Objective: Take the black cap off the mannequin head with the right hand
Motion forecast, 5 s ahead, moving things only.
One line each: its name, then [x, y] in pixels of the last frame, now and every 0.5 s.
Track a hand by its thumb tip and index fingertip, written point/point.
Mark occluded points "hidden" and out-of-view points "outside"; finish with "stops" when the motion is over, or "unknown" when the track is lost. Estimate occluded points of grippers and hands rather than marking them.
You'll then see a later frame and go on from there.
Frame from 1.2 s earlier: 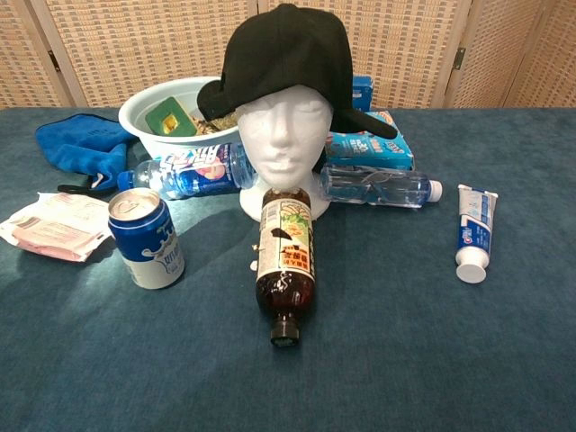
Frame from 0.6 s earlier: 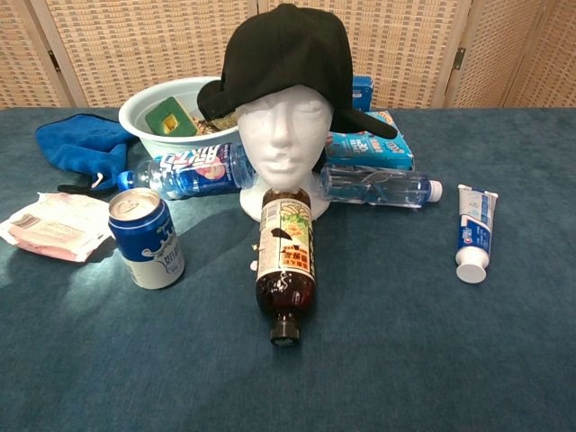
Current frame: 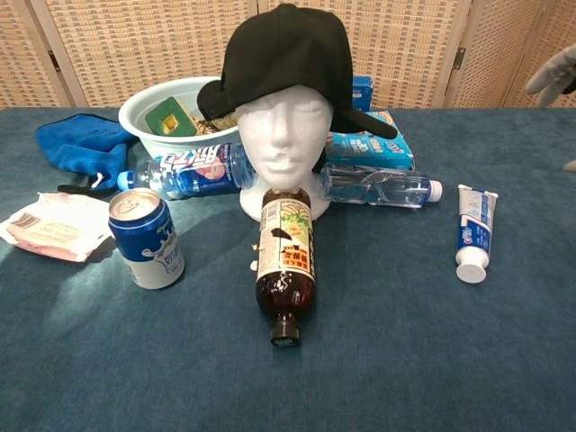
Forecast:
black baseball cap: [292, 66] [292, 66] [292, 66] [291, 65] [289, 64] [288, 61] [298, 48] [327, 25] [372, 15] [453, 39] [485, 73]
five-fingered robot hand: [564, 167]/[527, 91] [453, 157]/[427, 99] [398, 151]/[384, 106] [373, 148]/[363, 111] [366, 122]/[362, 100] [360, 80]/[360, 71] [350, 30]/[351, 23] [346, 3]/[347, 0] outside outside [535, 25]/[528, 13]

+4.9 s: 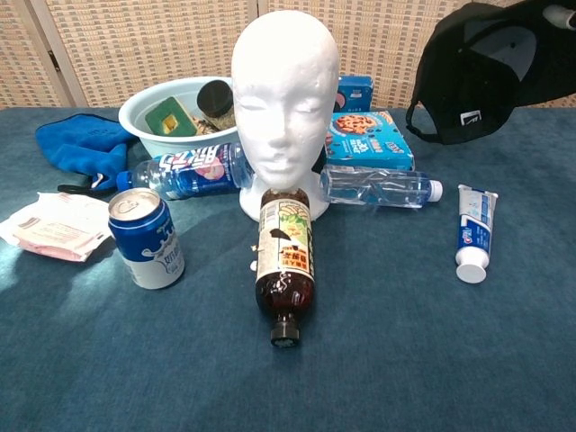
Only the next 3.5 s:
black baseball cap: [490, 67] [466, 97] [455, 126] [461, 139] [464, 161] [455, 185] stops
five-fingered robot hand: [544, 12]/[536, 0] [500, 78]/[500, 67] [498, 148]/[495, 133] [501, 184]/[463, 118] [491, 206]/[425, 100] [498, 208]/[429, 106] [562, 169]/[512, 78] outside

